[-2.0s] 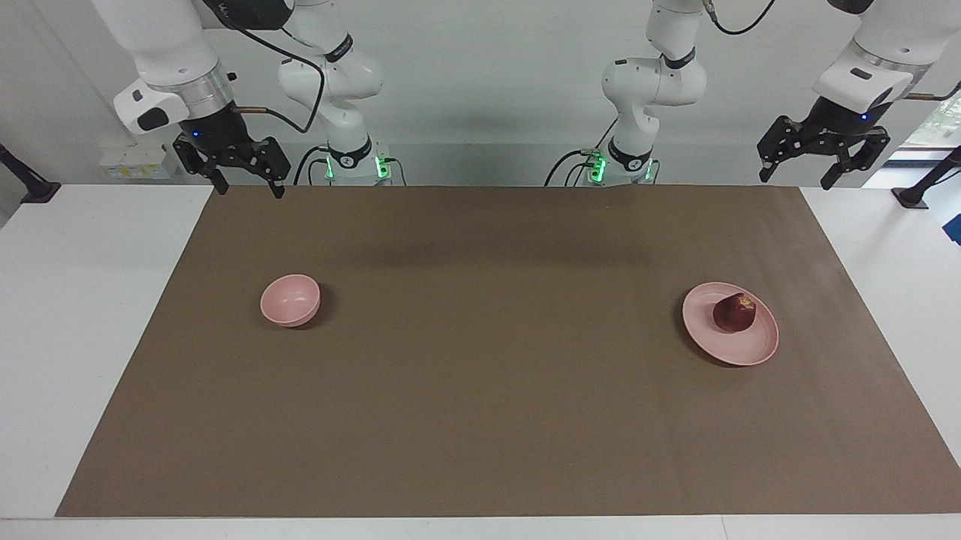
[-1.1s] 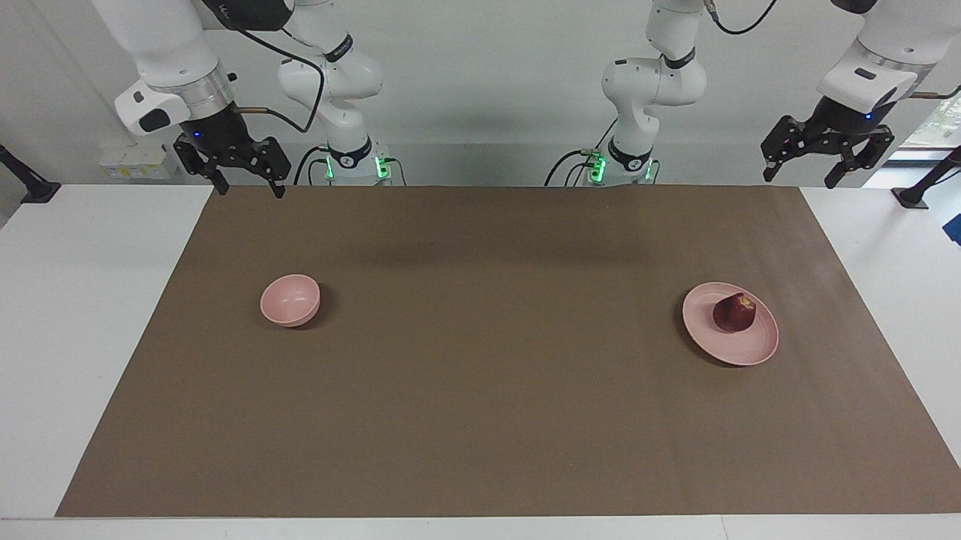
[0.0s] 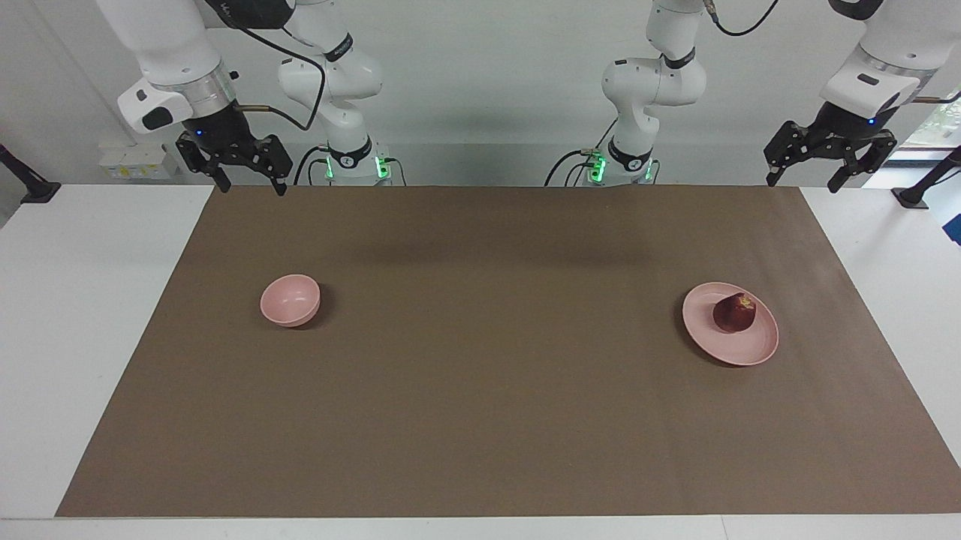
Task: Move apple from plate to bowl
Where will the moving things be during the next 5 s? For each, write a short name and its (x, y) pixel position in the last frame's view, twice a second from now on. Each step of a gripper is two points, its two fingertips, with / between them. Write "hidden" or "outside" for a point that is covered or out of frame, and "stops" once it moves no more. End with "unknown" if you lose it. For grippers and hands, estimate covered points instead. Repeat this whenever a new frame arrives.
dark red apple: (734, 312) (734, 312) (734, 312) (735, 313) (737, 315) (739, 318) (725, 319) (643, 314) (570, 294) (530, 278) (520, 269)
robot's left gripper: (774, 182)/(831, 187) (752, 237)/(805, 242) (738, 283)/(786, 288) (726, 303)/(771, 311) (727, 311)/(765, 319) (728, 315)/(758, 321) (713, 314)/(745, 322) (631, 306)/(657, 318) (558, 286)/(581, 301) (518, 267)/(541, 283) (507, 260)/(530, 276)
robot's right gripper: (228, 189)/(281, 192) (236, 191)/(287, 193) (326, 234)/(372, 233) (403, 273)/(442, 277) (421, 277)/(457, 284) (424, 276)/(459, 284) (456, 268)/(480, 284) (490, 257)/(493, 289) (522, 257)/(523, 289) stops

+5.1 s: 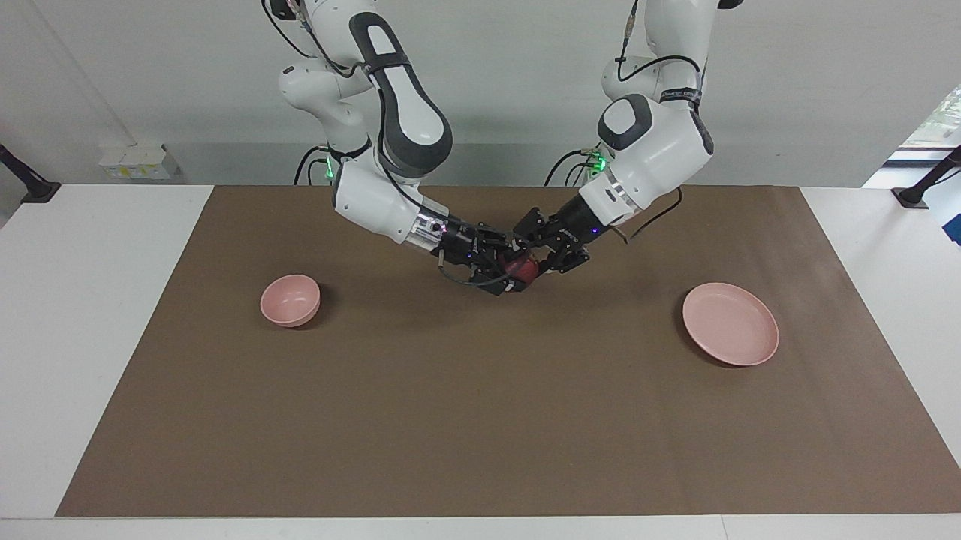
dark red apple: (520, 268) (502, 277) (442, 294) (352, 279) (281, 290) (279, 300) (284, 304) (288, 306) (296, 301) stops
robot's left gripper: (507, 260)/(529, 275) (507, 252)/(539, 275) (535, 271)/(576, 290) (601, 289)/(647, 303) (670, 263)/(724, 272) (713, 208)/(772, 214) (720, 185)/(779, 190) (721, 185)/(781, 190) (737, 186)/(796, 190) (745, 187)/(804, 190) (745, 187)/(804, 190)
robot's right gripper: (523, 261)/(525, 287) (505, 273)/(511, 294) (440, 296)/(456, 312) (345, 272)/(373, 283) (266, 290)/(295, 297) (269, 301)/(298, 309) (278, 304)/(305, 312) (274, 303)/(310, 315) (262, 274)/(303, 283) (221, 204)/(274, 209) (202, 164)/(256, 170)

